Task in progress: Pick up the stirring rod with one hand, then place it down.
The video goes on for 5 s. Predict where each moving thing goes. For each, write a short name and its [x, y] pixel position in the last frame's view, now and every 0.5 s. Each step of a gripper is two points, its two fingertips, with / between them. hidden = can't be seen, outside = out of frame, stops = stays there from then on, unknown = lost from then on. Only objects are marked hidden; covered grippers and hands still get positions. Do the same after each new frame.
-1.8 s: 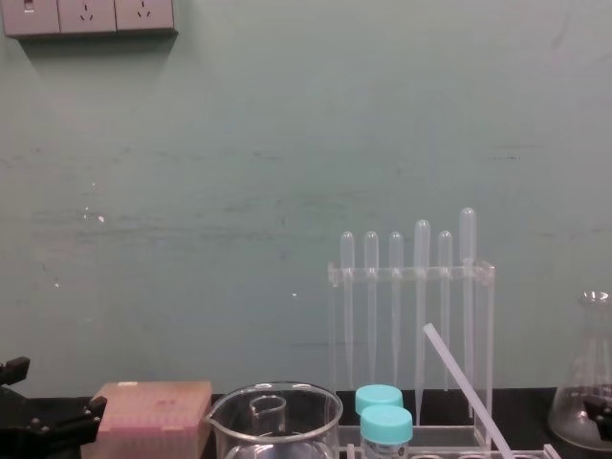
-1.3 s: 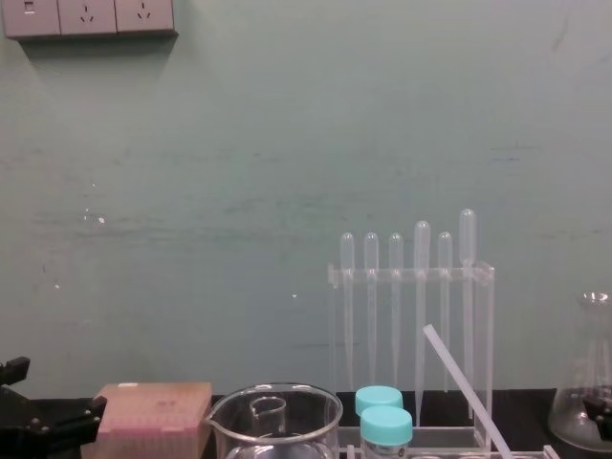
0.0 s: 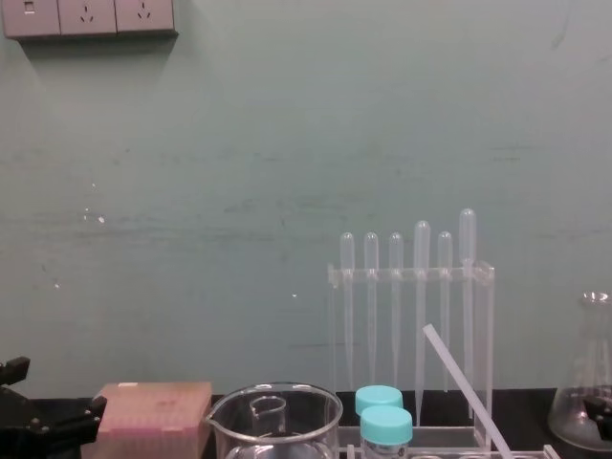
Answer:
white plastic stirring rod: [495, 435] [495, 435] [495, 435] [495, 435] [495, 435] [495, 435] [496, 435] [496, 433] [494, 317] [536, 241] [544, 255]
right black gripper: [587, 405]/[610, 366] [547, 312]/[609, 264] [477, 348]/[532, 301] [419, 406]/[459, 362] [420, 407]/[454, 370] [424, 400]/[450, 372] [439, 389]/[447, 379] [441, 388]/[447, 379] [444, 259]/[452, 250] [507, 177]/[517, 165] [515, 190]/[526, 180]

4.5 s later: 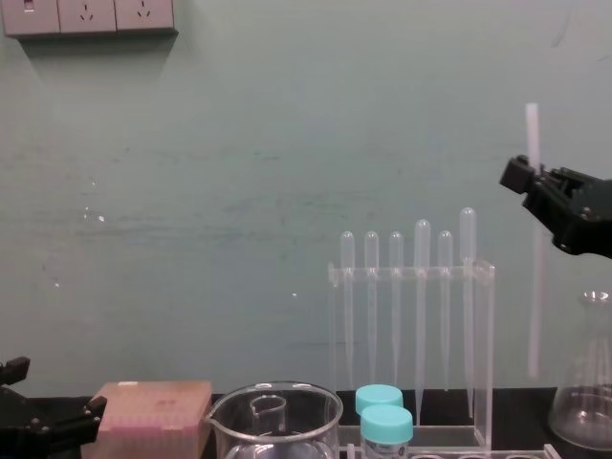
white plastic stirring rod: [536, 241] [544, 255] [548, 262] [547, 261] [547, 260] [547, 260] [548, 263] [549, 266] [540, 296] [529, 332] [518, 371]
right black gripper: [507, 177]/[517, 165] [515, 190]/[526, 180] [518, 197]/[530, 188] [517, 196]/[530, 186] [517, 195]/[530, 186] [517, 195]/[530, 186] [517, 196]/[529, 186] [516, 198]/[529, 187] [504, 229]/[516, 218] [489, 269]/[499, 257] [474, 309]/[483, 297]

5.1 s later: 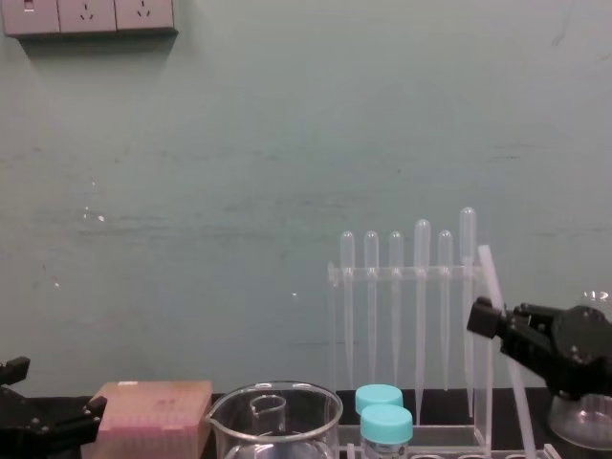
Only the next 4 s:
white plastic stirring rod: [516, 380] [507, 418] [507, 420] [502, 423] [496, 434] stops
right black gripper: [471, 318]/[480, 307] [459, 360]/[466, 349] [459, 362]/[466, 351] [453, 365]/[464, 347] [444, 362]/[468, 330] [462, 309]/[498, 275] [543, 261]/[590, 242] [570, 323]/[604, 297] [586, 360]/[610, 331]

